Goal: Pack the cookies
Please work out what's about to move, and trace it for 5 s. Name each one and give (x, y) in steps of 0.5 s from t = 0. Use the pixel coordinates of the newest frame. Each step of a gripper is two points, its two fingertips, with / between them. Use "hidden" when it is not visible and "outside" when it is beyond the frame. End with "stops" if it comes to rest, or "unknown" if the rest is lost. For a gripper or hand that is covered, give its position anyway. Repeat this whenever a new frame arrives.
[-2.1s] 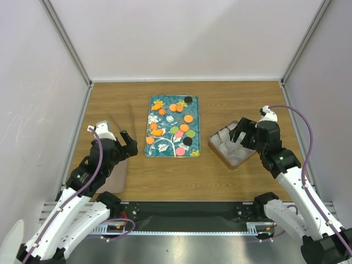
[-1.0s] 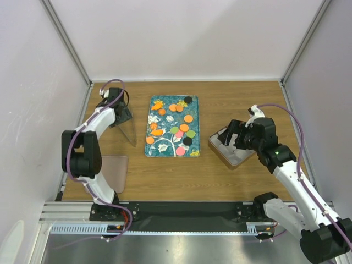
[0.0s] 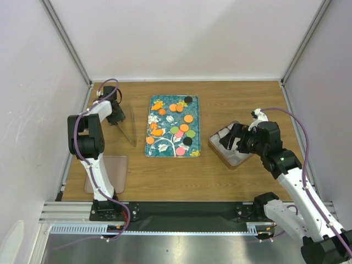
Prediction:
metal tongs: (127, 125) (134, 102) (148, 84) (172, 87) (176, 88) (176, 87) (176, 87) (176, 87) (178, 87) (189, 88) (204, 97)
robot's left gripper: (116, 124)/(121, 121) (121, 120)/(121, 120) (151, 74)/(151, 74) (175, 77)/(175, 77) (182, 79)/(182, 79) (181, 77)/(181, 77) (181, 76)/(181, 76) (180, 75)/(180, 75) (181, 75)/(177, 73) (164, 69)/(160, 65) (150, 95)/(156, 89)
robot's right gripper: (220, 140)/(236, 143) (217, 142)/(232, 144) (195, 125)/(205, 123) (179, 116)/(185, 108) (168, 111)/(175, 103) (164, 112)/(171, 104) (167, 108)/(174, 101) (168, 106)/(174, 101) (170, 105)/(175, 101) (179, 104)/(185, 101) (196, 110)/(204, 109)

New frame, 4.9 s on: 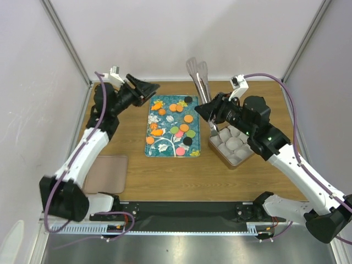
metal tongs: (205, 94) (195, 116) (194, 119) (193, 123) (193, 124) (193, 124) (193, 124) (206, 121) (232, 131) (238, 142) (237, 142)
round orange cookie: (188, 119) (188, 119) (188, 119) (188, 119) hidden hidden hidden hidden (228, 115) (237, 128) hidden
robot's left gripper: (154, 91)/(158, 85) (143, 129)/(154, 130) (137, 144)/(148, 147) (137, 146)/(148, 149) stops
robot's right gripper: (195, 107)/(203, 107) (192, 129)/(201, 128) (191, 128)/(199, 127) (192, 133)/(201, 131) (191, 135)/(200, 133) (191, 137)/(200, 134) (193, 135)/(199, 134) (200, 127)/(206, 126) (232, 144)/(239, 144) (235, 151)/(242, 152) (234, 150)/(240, 150)

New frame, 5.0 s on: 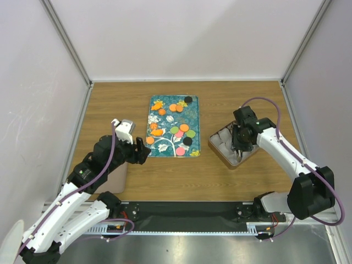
metal tongs: (237, 142) (237, 142) (237, 141) (233, 138) (198, 132) (194, 135) (194, 135) (194, 136) (195, 134) (206, 127) (229, 141)
round orange cookie: (184, 128) (184, 128) (184, 128) (184, 128) (184, 128) (184, 128) (184, 128) (184, 128) (186, 125) (198, 113) (225, 126)
robot's right gripper: (234, 149)/(240, 150) (233, 148)/(241, 149) (233, 148)/(242, 149) (233, 142)/(241, 143) (196, 143)/(204, 141) (189, 143)/(198, 141) (190, 143)/(198, 140) (192, 146)/(200, 143) (193, 145)/(199, 143) (204, 132)/(211, 131) (230, 150)/(237, 151)

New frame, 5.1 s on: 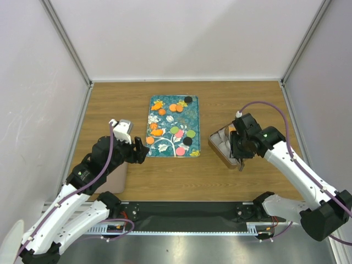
metal tongs: (236, 145) (231, 145) (230, 146) (230, 146) (230, 139) (222, 131) (190, 134) (183, 136) (183, 138) (183, 137) (199, 137)
round orange cookie: (232, 130) (227, 133) (226, 134) (224, 136) (224, 136) (224, 136) hidden hidden hidden hidden hidden
robot's right gripper: (231, 156)/(238, 156) (228, 154)/(235, 154) (227, 155)/(234, 156) (226, 155)/(234, 155) (226, 155)/(234, 155) (213, 140)/(221, 139) (181, 144)/(190, 141) (182, 146)/(191, 142) (182, 147)/(190, 143) (184, 147)/(190, 144) (188, 138)/(194, 136)

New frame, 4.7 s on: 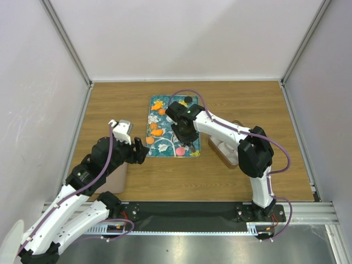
metal tongs: (183, 135) (213, 138) (236, 151) (239, 157) (237, 155) (235, 143) (202, 147) (196, 151) (195, 153) (194, 153) (194, 147)
robot's right gripper: (185, 145)/(191, 142) (203, 138)/(209, 137) (232, 162)/(239, 162) (234, 164)/(241, 165) (231, 163)/(240, 164) (228, 155)/(237, 156) (196, 156)/(205, 154) (193, 161)/(202, 159) (192, 162)/(202, 160) (192, 162)/(200, 160) (193, 158)/(199, 156)

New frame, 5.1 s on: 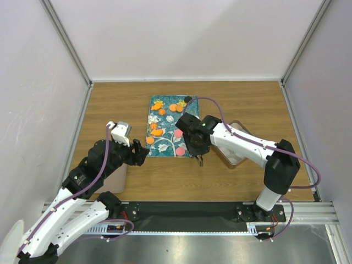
metal tongs: (194, 146) (233, 141) (246, 147) (248, 148) (249, 148) (249, 148) (249, 147) (229, 138) (206, 142) (199, 143) (197, 143)
robot's left gripper: (136, 145)/(149, 149) (136, 145)/(149, 150) (139, 147)/(151, 151) (139, 147)/(151, 151) (140, 147)/(152, 152) (140, 147)/(152, 152) (140, 147)/(152, 152) (137, 146)/(150, 150) (130, 148)/(144, 150) stops
robot's right gripper: (193, 156)/(200, 154) (226, 146)/(233, 146) (238, 154)/(245, 156) (240, 155)/(247, 157) (240, 154)/(247, 156) (239, 153)/(247, 156) (239, 151)/(248, 154) (224, 144)/(234, 145) (193, 153)/(202, 150) stops

